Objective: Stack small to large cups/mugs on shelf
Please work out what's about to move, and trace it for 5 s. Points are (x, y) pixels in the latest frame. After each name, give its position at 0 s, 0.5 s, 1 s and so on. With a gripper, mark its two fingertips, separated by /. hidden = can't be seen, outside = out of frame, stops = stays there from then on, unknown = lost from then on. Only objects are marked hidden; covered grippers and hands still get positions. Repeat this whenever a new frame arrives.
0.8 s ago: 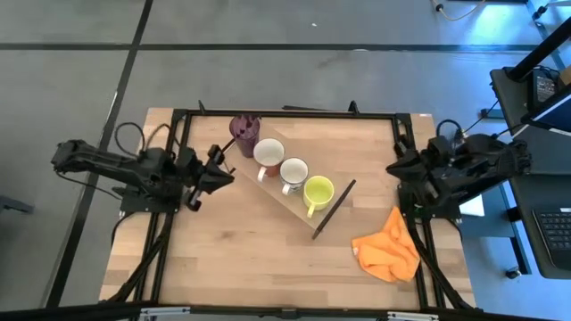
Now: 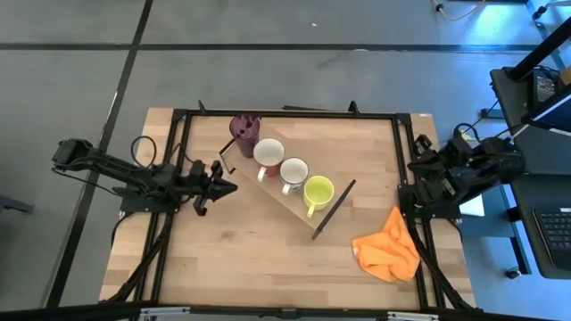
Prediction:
robot's right gripper: (408, 168)/(407, 166) (394, 175)/(393, 173) (380, 180)/(379, 179) (369, 184)/(368, 182) (361, 190)/(361, 188) stops

